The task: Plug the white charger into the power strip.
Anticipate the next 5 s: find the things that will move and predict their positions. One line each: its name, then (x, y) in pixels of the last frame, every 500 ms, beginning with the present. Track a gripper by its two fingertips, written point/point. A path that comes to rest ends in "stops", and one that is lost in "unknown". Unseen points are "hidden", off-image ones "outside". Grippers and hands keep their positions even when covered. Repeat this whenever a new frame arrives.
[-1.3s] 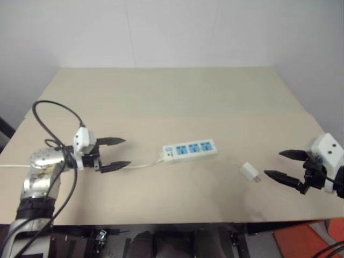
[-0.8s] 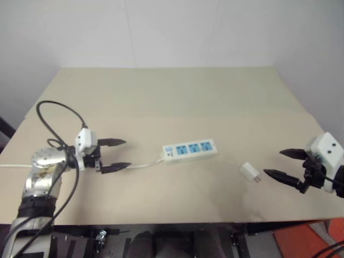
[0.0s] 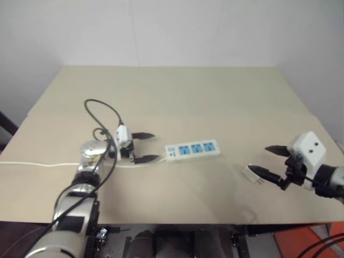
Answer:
white power strip with blue sockets: (192, 150) (192, 150) (192, 150) (192, 154) (193, 158) (193, 161) (193, 160) (193, 160) (192, 162) (189, 163) (186, 164)
white charger: (252, 173) (252, 173) (252, 173) (252, 173) (252, 173) (252, 173) (252, 173) (253, 173) (219, 144) (190, 137) (179, 148)
left gripper: (155, 135)/(160, 156) (169, 142)/(172, 162) (174, 144)/(177, 164) (175, 147)/(177, 165) (175, 150)/(177, 167) (175, 152)/(177, 170) (176, 152)/(178, 170) (176, 152)/(178, 170) (174, 152)/(176, 171) (171, 153)/(172, 171) (168, 154)/(169, 172)
right gripper: (264, 148)/(248, 166) (261, 153)/(242, 169) (263, 151)/(243, 166) (260, 144)/(242, 160) (255, 146)/(239, 161) (252, 157)/(237, 169) (252, 160)/(240, 172) (252, 164)/(241, 173) (214, 138)/(209, 145) (185, 130)/(183, 138) (174, 141)/(172, 149)

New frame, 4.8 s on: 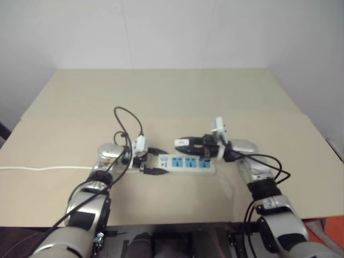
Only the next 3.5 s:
white charger: (182, 147) (175, 150) (176, 153) (176, 154) stops
left gripper: (168, 154)/(169, 172) (168, 154)/(169, 172) (168, 154)/(169, 172) (167, 154)/(168, 172) (166, 155)/(167, 173) (166, 155)/(167, 173) (165, 155)/(166, 174) (164, 156)/(165, 178)
right gripper: (177, 140)/(175, 148) (170, 142)/(168, 150) (171, 145)/(169, 153) (172, 147)/(169, 155) (170, 147)/(168, 156) (170, 148)/(168, 157) (174, 147)/(170, 159) (179, 143)/(175, 163)

